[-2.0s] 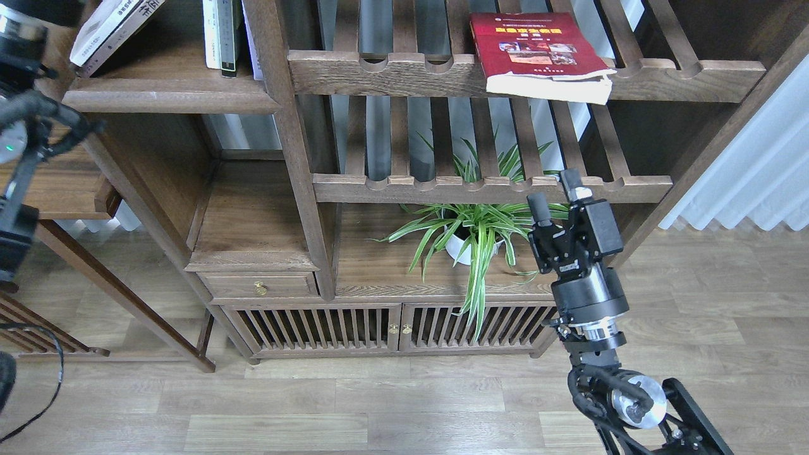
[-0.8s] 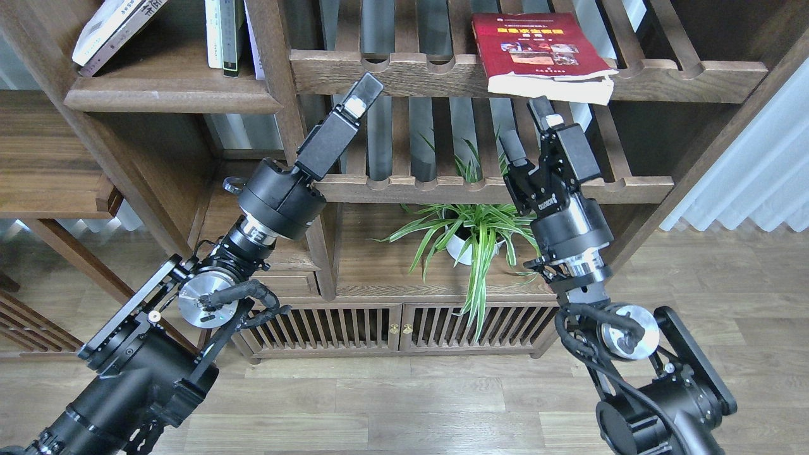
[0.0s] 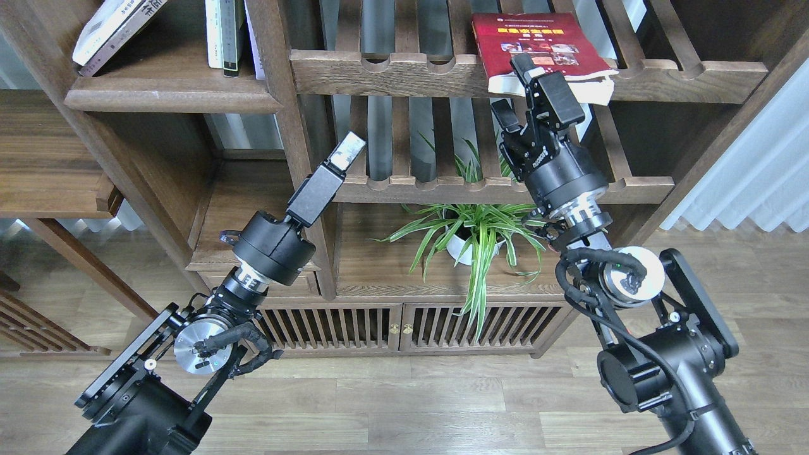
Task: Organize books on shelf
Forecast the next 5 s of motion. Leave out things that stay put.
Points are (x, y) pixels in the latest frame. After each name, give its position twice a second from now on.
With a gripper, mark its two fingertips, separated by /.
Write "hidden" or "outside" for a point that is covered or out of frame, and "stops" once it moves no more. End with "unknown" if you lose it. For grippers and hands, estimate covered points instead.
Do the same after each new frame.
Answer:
red paperback book: (541, 56) (540, 55) (540, 54) (549, 36) (594, 37) (583, 60) (528, 98) (480, 150) (438, 201) (411, 230) (393, 241)
robot's left gripper: (333, 121)/(386, 164) (332, 134)/(384, 176) (328, 132)/(380, 174) (316, 136)/(369, 176) (318, 144)/(373, 187) (327, 154)/(383, 199) (328, 158)/(383, 203) (336, 159)/(391, 202) (342, 162)/(394, 203) (364, 197)/(412, 236) (379, 231)/(388, 238)
robot's right gripper: (533, 73)/(475, 93) (549, 63)/(492, 84) (551, 51)/(511, 64) (551, 37)/(547, 38) (590, 45)/(588, 46) (574, 83)/(571, 83) (524, 130)/(522, 131) (475, 174)/(472, 175) (464, 216)/(461, 218) (419, 246)/(417, 248) (401, 262)/(399, 264)

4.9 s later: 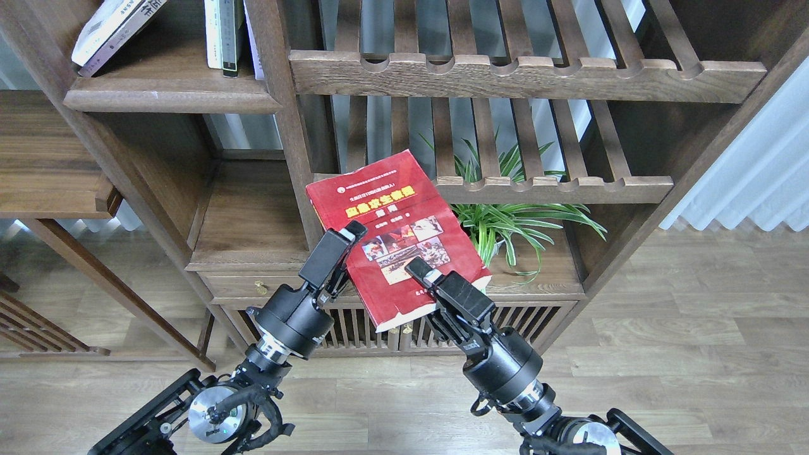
red paperback book: (397, 239) (380, 251) (341, 251) (277, 215) (184, 119) (112, 49) (60, 17) (32, 3) hidden hidden hidden
robot's left gripper: (374, 214)/(395, 230) (359, 246)/(362, 247) (323, 241)/(325, 243) (261, 202)/(261, 202) (152, 73)/(152, 73) (53, 2)/(53, 2) outside outside outside outside outside
robot's right gripper: (402, 261)/(400, 263) (396, 266)/(391, 270) (423, 248)/(393, 269) (444, 259)/(412, 281) (444, 263)/(411, 286) (439, 267)/(408, 292) (430, 263)/(399, 289) (422, 269)/(390, 297) (407, 279)/(373, 311) (413, 272)/(379, 304) (417, 269)/(382, 300)

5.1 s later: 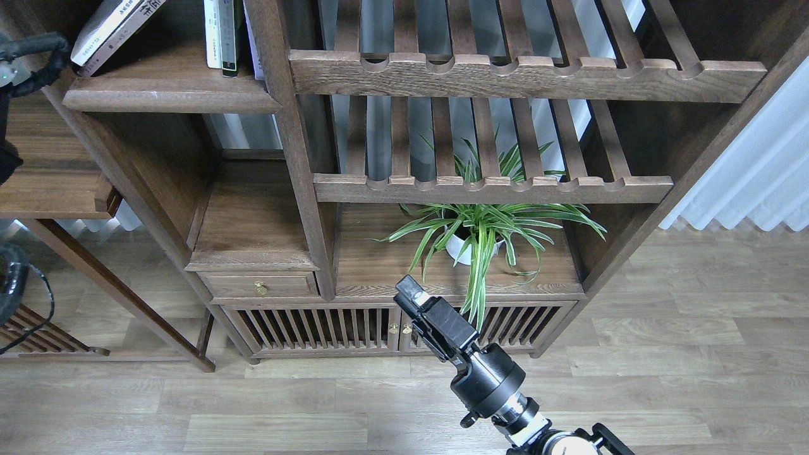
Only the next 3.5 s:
red paperback book: hidden hidden hidden (105, 3) (100, 13) (98, 23) stops
robot's right gripper: (417, 269)/(382, 300) (416, 262)/(381, 293) (418, 262)/(383, 293) (414, 269)/(380, 299) (413, 276)/(379, 307) (414, 276)/(379, 308) (436, 246)/(396, 277) (432, 222)/(391, 253)

